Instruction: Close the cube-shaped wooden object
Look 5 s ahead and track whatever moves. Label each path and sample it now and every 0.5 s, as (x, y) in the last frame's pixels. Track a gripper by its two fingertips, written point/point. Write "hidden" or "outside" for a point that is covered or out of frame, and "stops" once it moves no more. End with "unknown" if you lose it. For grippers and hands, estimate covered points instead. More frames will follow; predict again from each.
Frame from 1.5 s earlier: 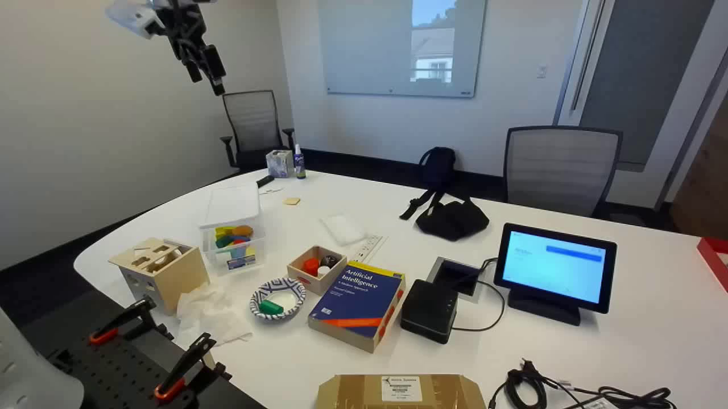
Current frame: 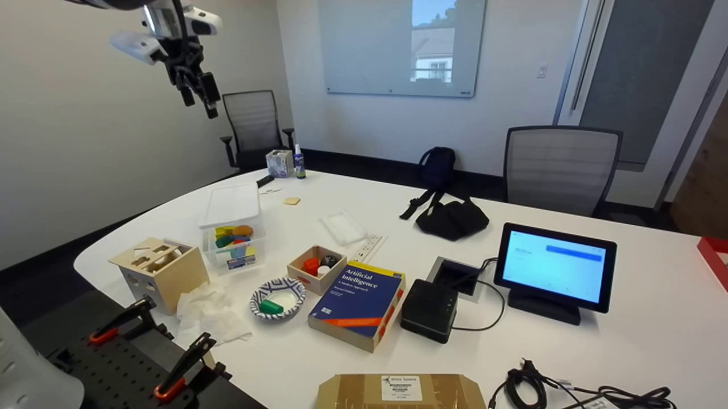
gripper: (213, 118)/(191, 107) (188, 172)/(167, 162) (171, 212)/(154, 200) (155, 226)/(137, 213) (142, 237)/(123, 225) (138, 246)/(118, 233) (130, 241)/(108, 229) (125, 240)/(102, 228) (123, 244)/(99, 232) (124, 243)/(100, 231) (119, 249)/(95, 237)

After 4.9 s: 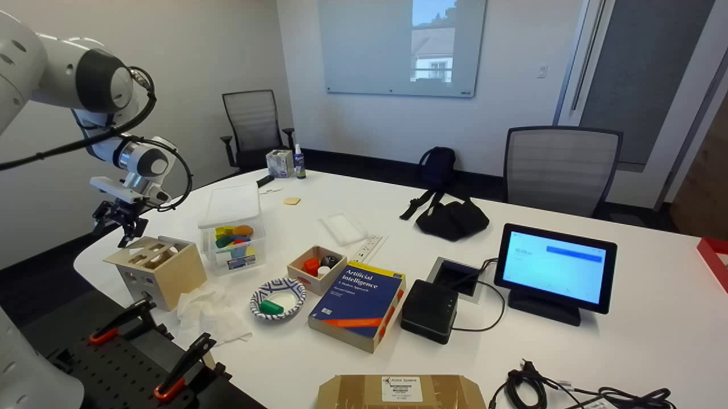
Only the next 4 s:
wooden sliding lid with cutouts: (140, 253) (138, 253) (136, 252) (139, 252) (145, 252) (151, 252) (153, 252) stops
gripper: (121, 247)/(97, 235) (100, 261)/(78, 250) (89, 264)/(70, 253) (112, 262)/(96, 251) (123, 262)/(108, 252) (125, 265)/(114, 255) (137, 260)/(128, 251) (140, 259)/(133, 250) (138, 261)/(136, 251)

